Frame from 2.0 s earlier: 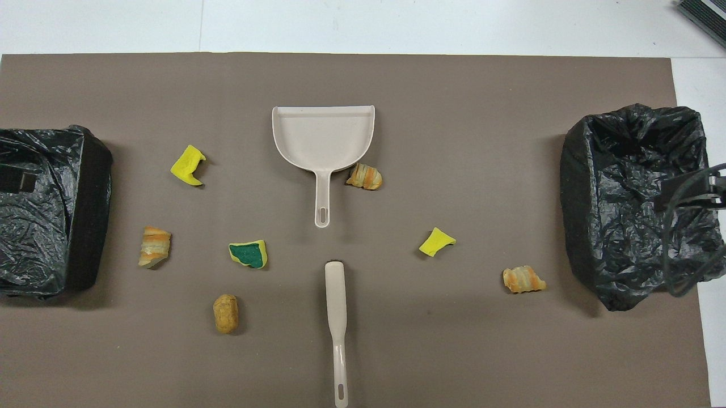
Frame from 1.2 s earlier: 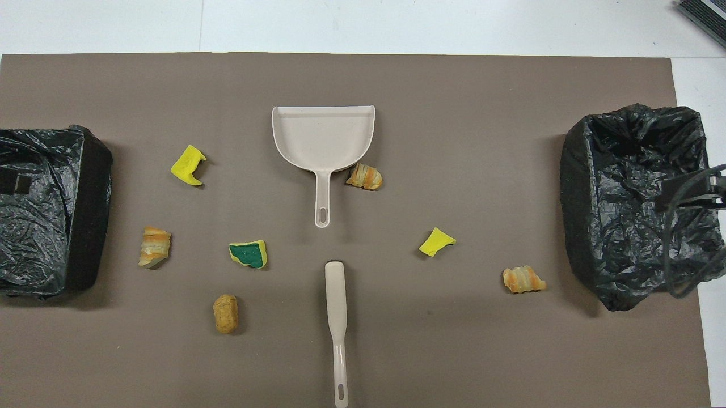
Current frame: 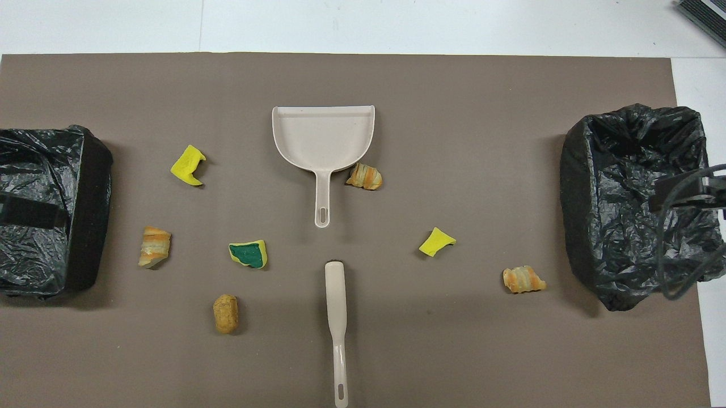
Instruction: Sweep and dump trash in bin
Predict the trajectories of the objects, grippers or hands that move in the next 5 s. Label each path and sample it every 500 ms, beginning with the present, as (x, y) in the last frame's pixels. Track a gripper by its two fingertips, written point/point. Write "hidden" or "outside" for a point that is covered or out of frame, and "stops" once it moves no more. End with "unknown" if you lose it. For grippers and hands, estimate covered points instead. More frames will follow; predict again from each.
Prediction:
beige dustpan: (323, 147) (323, 147) (323, 147) (323, 147) (323, 147) (323, 147) (323, 147) (323, 147) (324, 145) (342, 136) (367, 135)
beige hand brush: (337, 331) (337, 331) (337, 331) (337, 331) (338, 331) (343, 333) (316, 325) (242, 303) (170, 283) (138, 289) (139, 295)
robot's left gripper: (56, 216)/outside (201, 261)/(137, 250) (321, 311)/(266, 305) (360, 352)/(314, 346) (356, 363)/(319, 357) (346, 365)/(334, 364) (323, 363)/(310, 362) (248, 336)/(233, 337) (181, 312)/(166, 316) (144, 309)/(129, 315) (149, 323)/(135, 329)
robot's right gripper: (722, 211)/(653, 204) (662, 198)/(603, 201) (612, 190)/(557, 200) (491, 180)/(441, 189) (402, 170)/(356, 174) (354, 176)/(312, 177) (337, 181)/(315, 181) (331, 188)/(310, 189) (330, 192)/(316, 192) (343, 183)/(329, 184) (406, 166)/(392, 173)

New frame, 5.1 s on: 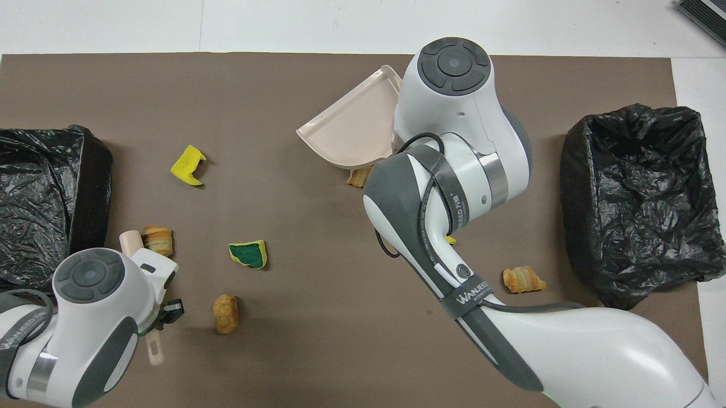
beige dustpan: (374, 136) (358, 184) (361, 235) (356, 250) (346, 250) (342, 249) (341, 248) (341, 247) (339, 246) stops
beige hand brush: (143, 297) (184, 301) (192, 300) (193, 289) (240, 288) (277, 288) (271, 300) (223, 334) (217, 352) (245, 327) (287, 290)
green and yellow sponge piece: (248, 254) (253, 255) (256, 256) (256, 256) (294, 273) (319, 278) (329, 279) (326, 278) (324, 275) stops
striped bread chunk: (158, 245) (204, 244) (223, 246) (223, 246) (266, 250) (305, 249) (325, 248) (324, 246) (322, 243) stops
brown nugget: (226, 314) (226, 314) (226, 314) (226, 314) hidden hidden hidden hidden (228, 311) (244, 289) (287, 244)
robot's left gripper: (156, 323)/(142, 328) (196, 330)/(182, 331) (198, 330)/(185, 331) (197, 320)/(183, 321) (244, 316)/(231, 317) (299, 323)/(286, 322) (284, 332)/(270, 333) (238, 359)/(224, 365) (224, 387)/(211, 394) (269, 346)/(259, 355) (315, 312)/(305, 319)
robot's right gripper: (410, 165)/(397, 174) (407, 188)/(402, 202) (425, 226)/(424, 241) (408, 237)/(409, 251) (400, 237)/(401, 251) (399, 237)/(399, 251) (398, 236)/(398, 251) (397, 236)/(397, 251) (395, 234)/(395, 248) stops

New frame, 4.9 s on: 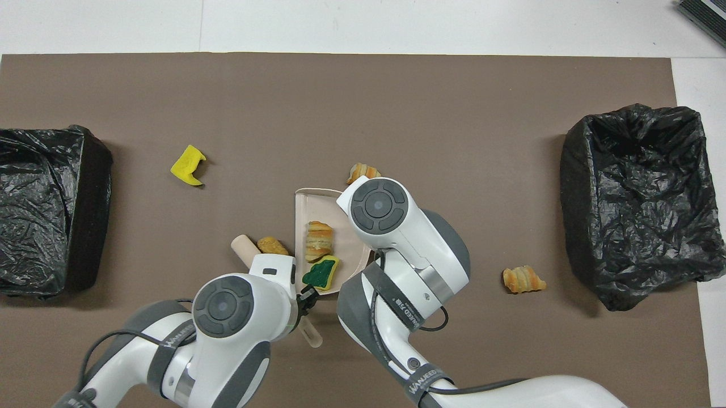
beige dustpan: (336, 243) (335, 243) (335, 243) (335, 243) (335, 243) (335, 243) (335, 243) (335, 242) (339, 238) (365, 227) (420, 207)
beige hand brush: (277, 290) (318, 290) (289, 277) (205, 205) (134, 167) (155, 188) (204, 222) (253, 248) (266, 249) (250, 253) (291, 302)
yellow L-shaped sponge piece: (188, 165) (188, 165) (188, 165) (188, 165) (188, 165) (201, 174) (244, 200) (293, 224) (305, 221) (328, 209) (383, 190)
green and yellow sponge piece: (320, 272) (345, 265) (343, 266) (343, 266) (343, 266) (343, 266) (343, 266) (343, 266) (346, 263) (372, 251) (432, 233)
striped bread chunk: (319, 241) (346, 233) (346, 233) (346, 233) (346, 233) (346, 233) (346, 233) (347, 233) (351, 230) (377, 217) (433, 196)
brown nugget: (275, 249) (326, 229) (327, 227) (327, 227) (327, 227) (327, 227) (327, 227) (327, 226) (330, 222) (354, 210) (409, 190)
robot's left gripper: (302, 309)/(292, 317) (335, 318)/(323, 321) (299, 306)/(286, 307) (210, 237)/(196, 237) (125, 198)/(111, 194) (138, 217)/(126, 212) (193, 252)/(182, 246) (253, 284)/(242, 278) (262, 279)/(251, 277) (247, 281)/(234, 281) (296, 330)/(283, 330)
robot's right gripper: (392, 231)/(392, 245) (391, 231)/(392, 245) (391, 231)/(391, 245) (391, 231)/(391, 245) (391, 231)/(391, 245) (391, 231)/(391, 245) (391, 231)/(391, 245) (391, 231)/(391, 245) (395, 229)/(395, 243) (418, 216)/(419, 231) (485, 186)/(488, 201)

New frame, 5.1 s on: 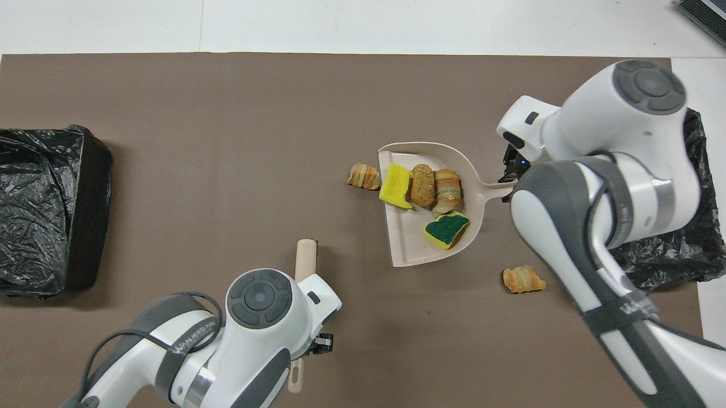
beige dustpan: (433, 202) (523, 197) (625, 201) (695, 200) (716, 215) (723, 212) (723, 201) (717, 193) (664, 188) (572, 167) (495, 155)
beige hand brush: (301, 314) (317, 337) (321, 342) stops
yellow L-shaped sponge piece: (396, 186) (486, 179) (591, 182) (661, 181) (667, 199) (661, 198) (661, 198) (660, 197) hidden (660, 197) hidden
green and yellow sponge piece: (447, 229) (536, 228) (637, 233) (703, 230) hidden hidden hidden (668, 244) hidden (668, 244) hidden
striped bread chunk: (447, 190) (535, 187) (636, 192) (711, 188) hidden (710, 197) (706, 205) (703, 211) hidden hidden hidden
brown nugget: (422, 185) (513, 180) (617, 183) (694, 182) (716, 193) (676, 193) (681, 193) (684, 194) hidden (684, 194) hidden
robot's left gripper: (304, 345)/(291, 344) (326, 372)/(313, 372) (328, 376)/(315, 377) (339, 363)/(305, 365) (295, 253)/(245, 249) (179, 173)/(118, 164) (83, 184)/(15, 167) (66, 191)/outside (42, 197)/outside (35, 202)/outside (37, 202)/outside
robot's right gripper: (500, 183)/(504, 198) (597, 178)/(602, 194) (698, 185)/(703, 201) outside outside outside outside outside outside (644, 189)/(637, 204) (533, 204)/(519, 213)

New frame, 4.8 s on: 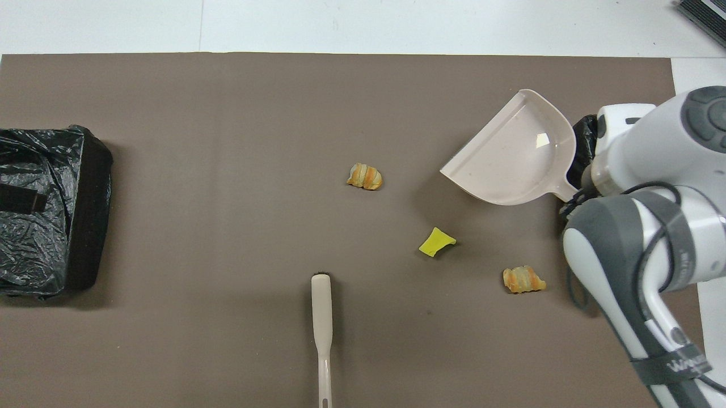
beige dustpan: (522, 158) (451, 151) (395, 131) (354, 119) (334, 123) (328, 127) stops
robot's left gripper: (36, 202)/outside (37, 202)/outside (35, 202)/outside (35, 204)/outside (35, 210)/outside (35, 211)/outside (42, 192)/outside (125, 162)/(61, 143) (239, 144)/(186, 129) (324, 156)/(278, 146) (342, 164)/(300, 157)
robot's right gripper: (576, 195)/(565, 207) (478, 207)/(462, 212) (408, 192)/(392, 192) (362, 171)/(347, 171) (338, 174)/(324, 174) (341, 157)/(306, 154) (355, 174)/(309, 172) (375, 249)/(326, 248) (365, 316)/(318, 318) (350, 347)/(307, 352) (336, 366)/(309, 369)

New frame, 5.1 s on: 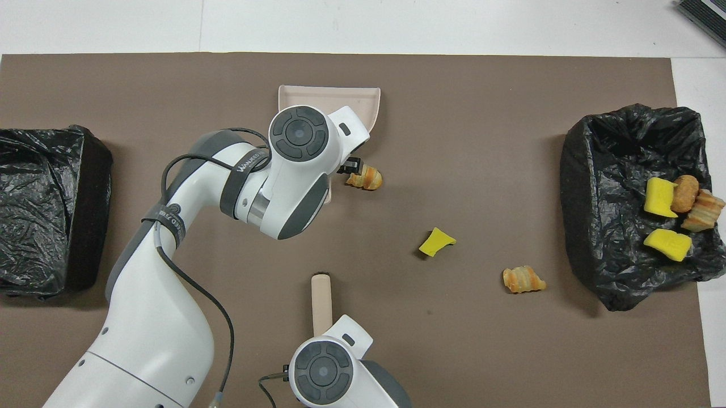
beige dustpan: (328, 127) (328, 125) (329, 123) (322, 114) (303, 120) (283, 139) (270, 159) (302, 182) (323, 207) (328, 213) (328, 212)
beige hand brush: (323, 342) (354, 327) (400, 300) hidden hidden (520, 327) (495, 307) (449, 282) (404, 259) (387, 243) (383, 238)
striped croissant piece: (364, 177) (364, 177) (364, 177) (364, 177) (364, 177) (364, 177) (364, 177) (368, 178) (382, 182) stops
small yellow sponge scrap: (437, 241) (437, 241) (437, 241) (437, 241) (437, 241) (437, 241) (436, 241) (428, 241) (397, 233) (375, 222) (371, 228)
striped croissant piece: (523, 279) (523, 279) (523, 279) hidden (523, 279) (519, 269) (499, 251) (443, 229) (397, 213) (379, 201) (377, 202)
robot's left gripper: (346, 167)/(305, 160) (339, 166)/(306, 161) (329, 166)/(315, 163) (313, 156)/(299, 151) (261, 157)/(252, 145) (219, 152)/(216, 137) (207, 160)/(208, 146) (243, 179)/(246, 165) (265, 206)/(267, 192) (268, 218)/(268, 205) (268, 220)/(267, 206)
robot's right gripper: (332, 368)/(312, 369) (337, 377)/(325, 377) (403, 330)/(391, 328) (444, 310)/(431, 306) (502, 345)/(490, 339) (530, 361)/(518, 354) (487, 329)/(476, 324) (445, 305)/(434, 301) (401, 280)/(390, 278) (383, 266)/(372, 265) (415, 250)/(403, 251)

